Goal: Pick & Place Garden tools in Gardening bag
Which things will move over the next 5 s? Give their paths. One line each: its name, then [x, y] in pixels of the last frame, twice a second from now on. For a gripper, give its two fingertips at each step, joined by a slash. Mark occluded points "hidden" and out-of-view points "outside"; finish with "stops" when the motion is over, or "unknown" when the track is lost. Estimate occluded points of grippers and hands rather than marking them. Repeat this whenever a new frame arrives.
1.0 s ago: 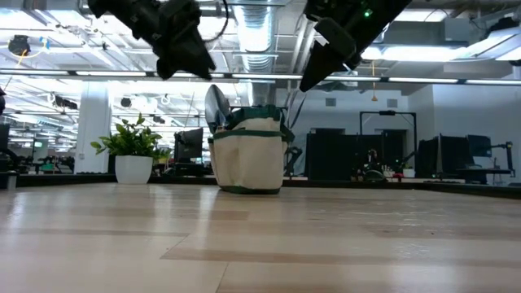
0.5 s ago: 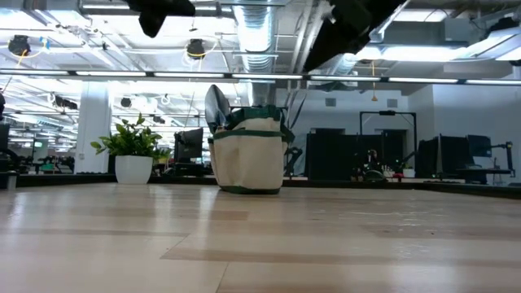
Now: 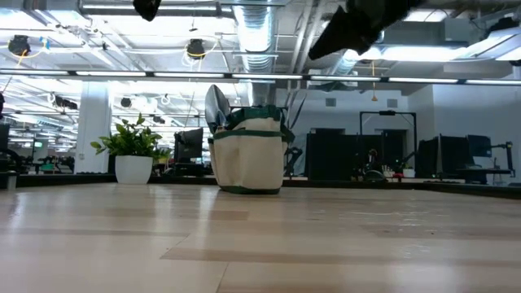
robot's left gripper: outside outside outside outside outside outside outside outside [132, 38]/[132, 38] [130, 51]/[130, 51] [130, 50]/[130, 50]
robot's right gripper: [309, 55]/[309, 55] [339, 26]/[339, 26] outside outside outside outside outside [430, 23]/[430, 23] [425, 61]/[425, 61] [431, 63]/[431, 63] [431, 63]/[431, 63]

